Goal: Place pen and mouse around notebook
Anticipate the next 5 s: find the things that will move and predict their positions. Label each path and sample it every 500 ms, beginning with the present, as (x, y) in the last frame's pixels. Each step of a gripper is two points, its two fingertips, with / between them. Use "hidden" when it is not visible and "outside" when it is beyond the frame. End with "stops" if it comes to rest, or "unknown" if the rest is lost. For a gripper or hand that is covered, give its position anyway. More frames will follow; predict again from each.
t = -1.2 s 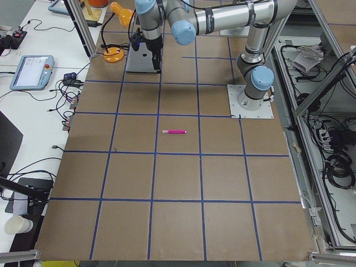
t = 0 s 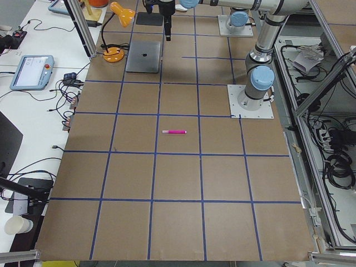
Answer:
pink pen: (174, 132) (174, 132) (174, 132) (174, 132) (174, 132) (174, 132) (173, 129) (170, 108) (171, 83) (174, 61) (177, 58)
white computer mouse: (181, 8) (181, 8) (181, 8) (181, 8) (181, 8) (181, 8) (178, 4) (158, 4) (152, 9) (149, 15) (149, 16)
right gripper: (169, 41)/(169, 39) (168, 55)/(167, 53) (170, 100)/(170, 97) (172, 126)/(172, 123) (173, 131)/(174, 127) (175, 135)/(175, 131) (174, 132)/(175, 129) (173, 110)/(173, 107) (174, 83)/(173, 81) (176, 60)/(174, 59) (178, 57)/(176, 56)
left gripper: outside outside (181, 9)/(181, 5) (181, 9)/(181, 5) (180, 10)/(180, 6) (180, 10)/(180, 6) (177, 7)/(177, 2) (157, 7)/(157, 3) (150, 12)/(150, 8) (147, 16)/(147, 12) (145, 12)/(145, 8)

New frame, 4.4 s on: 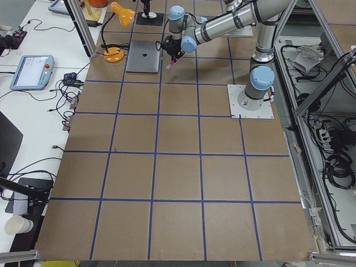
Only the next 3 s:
pink pen: (173, 62) (176, 59) (179, 56) stops
right gripper: (176, 61)/(174, 60) (178, 58)/(176, 57) (180, 55)/(178, 54) (181, 51)/(179, 51) (181, 47)/(179, 47) (178, 44)/(177, 42) (176, 42)/(176, 39)
left gripper: (147, 17)/(147, 13) (145, 13)/(145, 9) (144, 9)/(144, 5) outside outside outside outside

